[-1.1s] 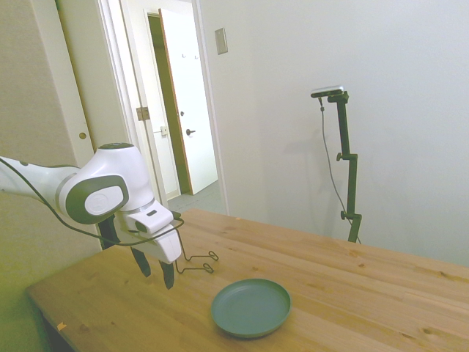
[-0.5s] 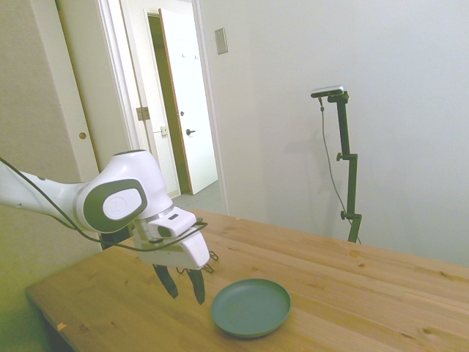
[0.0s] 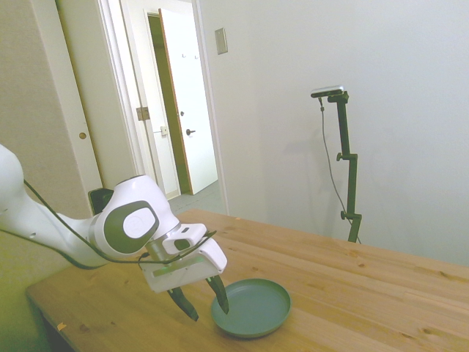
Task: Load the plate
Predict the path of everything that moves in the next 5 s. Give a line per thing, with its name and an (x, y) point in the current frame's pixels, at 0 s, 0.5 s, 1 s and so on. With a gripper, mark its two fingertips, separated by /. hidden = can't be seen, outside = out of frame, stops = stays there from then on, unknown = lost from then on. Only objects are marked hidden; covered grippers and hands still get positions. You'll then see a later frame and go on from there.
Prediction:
green plate: (251, 308) (251, 308) (251, 308) (254, 308) (273, 315) (276, 292) (243, 246) (218, 228) (210, 229) (202, 229) (195, 229)
robot gripper: (196, 320)/(226, 314) (204, 329)/(234, 312) (212, 330)/(238, 314) (221, 332)/(237, 324) (234, 327)/(242, 325) (235, 290)/(239, 291) (208, 234)/(211, 235) (189, 210)/(192, 212) (185, 209)/(187, 210) (180, 208)/(183, 209) (177, 206)/(180, 207)

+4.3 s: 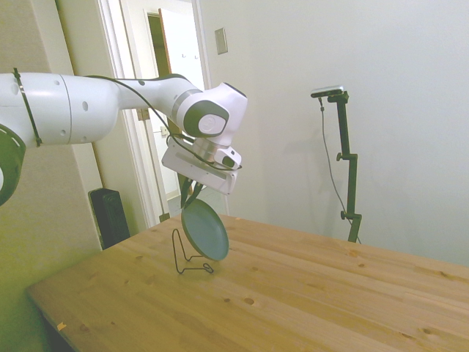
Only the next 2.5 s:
green plate: (204, 230) (198, 229) (191, 228) (187, 230) (187, 235) (187, 239)
robot gripper: (182, 208)/(185, 209) (178, 207)/(181, 208) (174, 205)/(177, 207) (173, 206)/(175, 208) (173, 211)/(176, 213) (173, 215)/(176, 217)

